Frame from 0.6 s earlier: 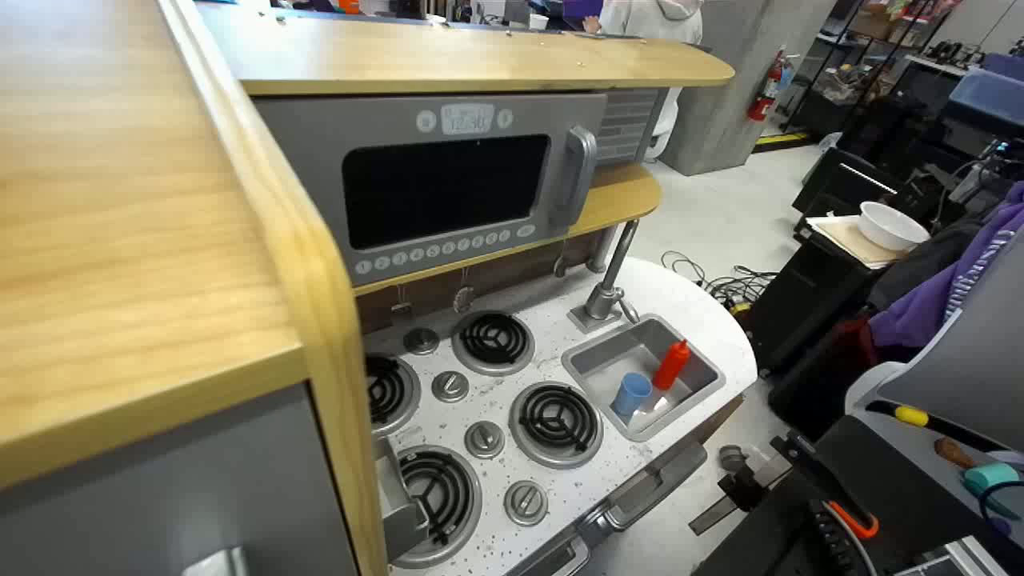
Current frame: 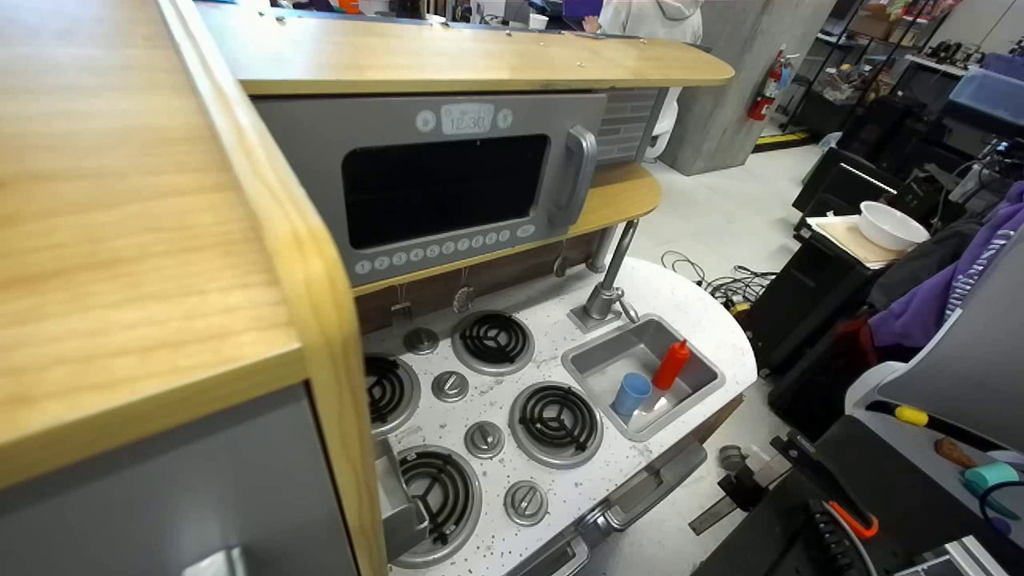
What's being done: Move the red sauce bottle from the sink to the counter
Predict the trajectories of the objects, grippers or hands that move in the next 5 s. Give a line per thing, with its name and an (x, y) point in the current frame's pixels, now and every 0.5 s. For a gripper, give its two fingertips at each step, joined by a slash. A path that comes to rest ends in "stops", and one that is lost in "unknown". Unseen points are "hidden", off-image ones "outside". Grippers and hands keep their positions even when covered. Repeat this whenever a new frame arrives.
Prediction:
gripper: outside outside outside (1004, 205)/(998, 202) (879, 250)/(850, 271) (799, 290)/(766, 314) (751, 304)/(716, 327) (726, 325)/(691, 347) (718, 329)/(684, 352) (717, 338)/(686, 362) (698, 344)/(671, 370)

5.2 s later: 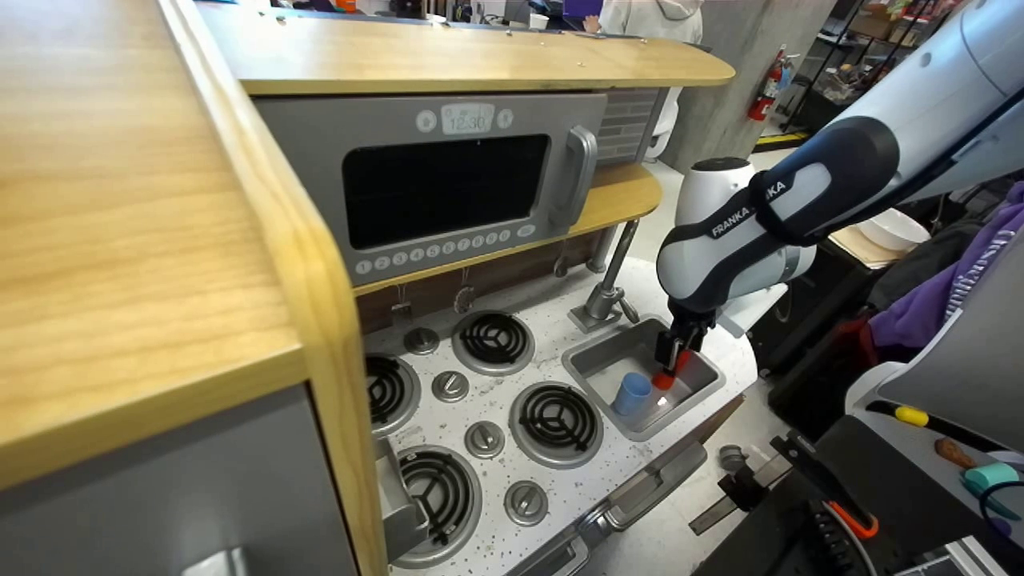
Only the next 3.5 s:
red sauce bottle: (670, 366) (681, 352) (691, 338) (736, 290) (728, 302) (717, 313) stops
gripper: (695, 348)/(670, 372) (687, 356)/(676, 366) (702, 332)/(692, 342) (757, 279)/(745, 284) (746, 296)/(733, 301) (736, 306)/(719, 313) (749, 279)/(718, 293) (766, 259)/(741, 277)

